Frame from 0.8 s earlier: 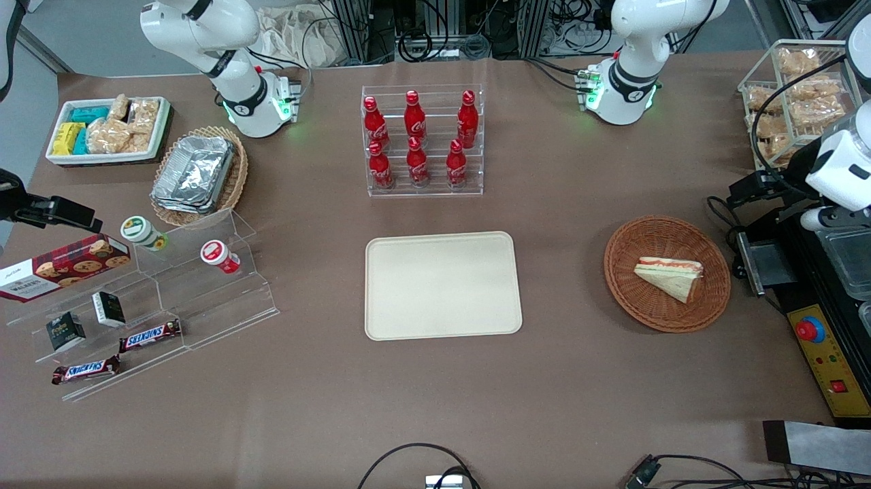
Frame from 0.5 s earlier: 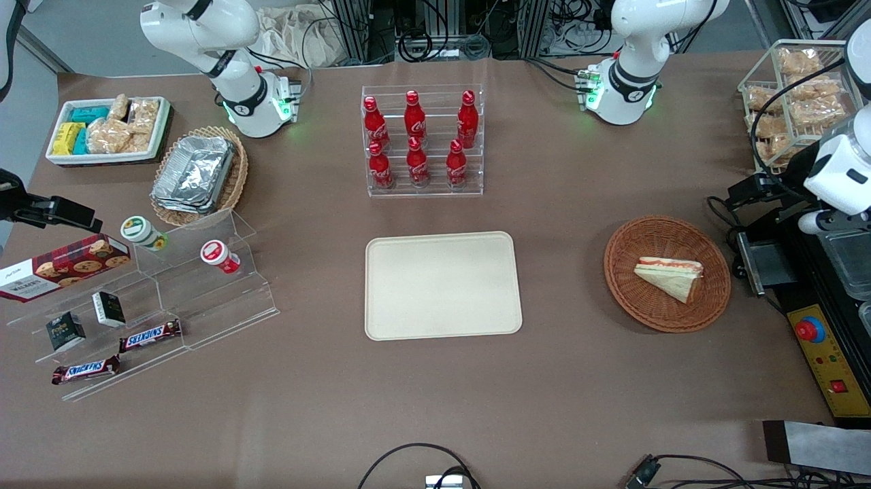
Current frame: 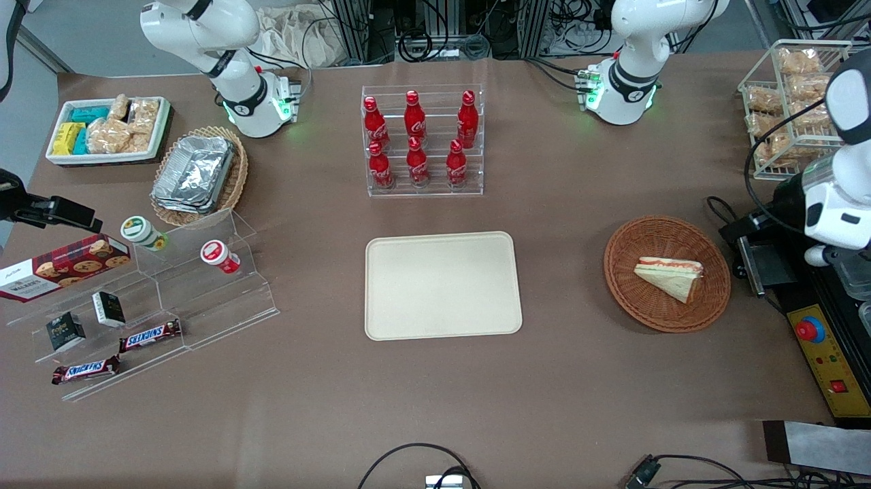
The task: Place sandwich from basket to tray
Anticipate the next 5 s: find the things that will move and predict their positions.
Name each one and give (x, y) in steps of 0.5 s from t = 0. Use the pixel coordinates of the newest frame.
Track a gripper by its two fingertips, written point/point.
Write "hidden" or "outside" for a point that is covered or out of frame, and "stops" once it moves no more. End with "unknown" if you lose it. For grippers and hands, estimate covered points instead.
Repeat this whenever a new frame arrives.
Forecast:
wrapped triangular sandwich: (670, 277) (670, 277) (669, 277) (668, 277) (674, 272) (682, 263) (643, 249) (565, 252) hidden hidden (499, 268)
gripper: (723, 234)/(762, 214) (693, 279)/(715, 251) (678, 287)/(698, 258) (672, 289)/(690, 261) (674, 283)/(683, 270) (692, 274)/(697, 268) (681, 252)/(689, 246) (565, 252)/(574, 250) (506, 261)/(515, 260) (491, 267)/(506, 265) (492, 273)/(530, 266)

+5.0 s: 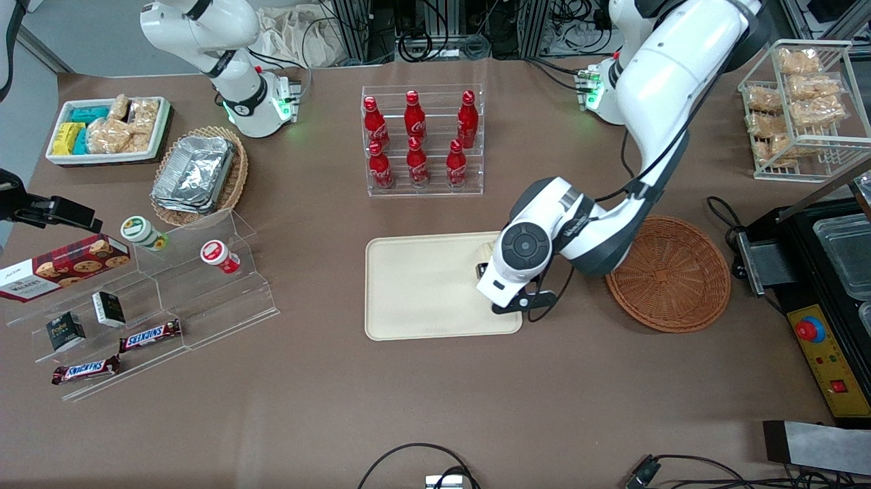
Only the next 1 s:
gripper: (492, 273)/(530, 266) (547, 264)/(590, 252) (619, 218)/(666, 211)

